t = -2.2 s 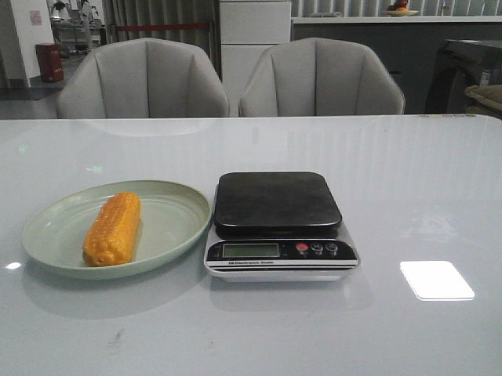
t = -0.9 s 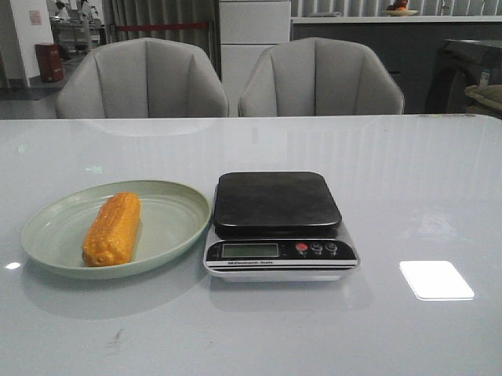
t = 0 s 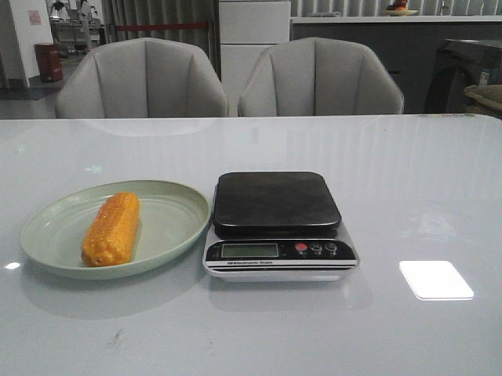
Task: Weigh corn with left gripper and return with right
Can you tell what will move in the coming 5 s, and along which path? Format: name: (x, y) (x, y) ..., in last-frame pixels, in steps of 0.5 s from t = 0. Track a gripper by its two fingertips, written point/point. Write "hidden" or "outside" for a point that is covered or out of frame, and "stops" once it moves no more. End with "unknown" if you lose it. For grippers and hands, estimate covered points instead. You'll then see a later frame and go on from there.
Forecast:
orange corn cob: (113, 230) (113, 230) (113, 230) (113, 230) (119, 220) (159, 183) (239, 158) (272, 182) stops
robot's left gripper: outside outside outside/(20, 84) (83, 175)/(133, 172) (103, 243)/(145, 242) (158, 184)/(184, 180) (246, 175)/(273, 170) (269, 181)/(311, 164) (242, 141)/(290, 130) (102, 84)/(156, 76) outside

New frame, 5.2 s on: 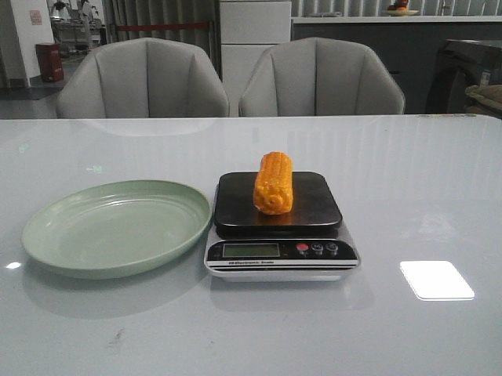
orange corn cob: (274, 183) (274, 183) (274, 183) (274, 183) (274, 183) (274, 183) (274, 183) (274, 183) (273, 183) (264, 163) (188, 173)
robot's right gripper: outside outside outside outside outside outside (361, 61)/(427, 71) (269, 105)/(332, 112) (248, 161)/(307, 166) (253, 207)/(295, 211) (159, 192)/(206, 199)

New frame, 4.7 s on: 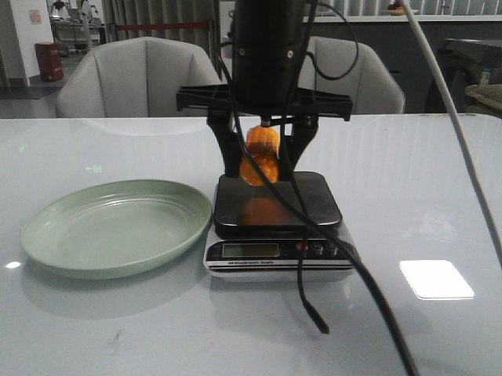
orange corn cob: (260, 156) (143, 183) (118, 225) (114, 229) stops
robot's right gripper: (237, 183)/(280, 188) (116, 209)/(164, 217) (80, 222)/(140, 236) (166, 148)/(227, 161) (307, 82)/(362, 89) (393, 64)/(453, 68) outside outside stops

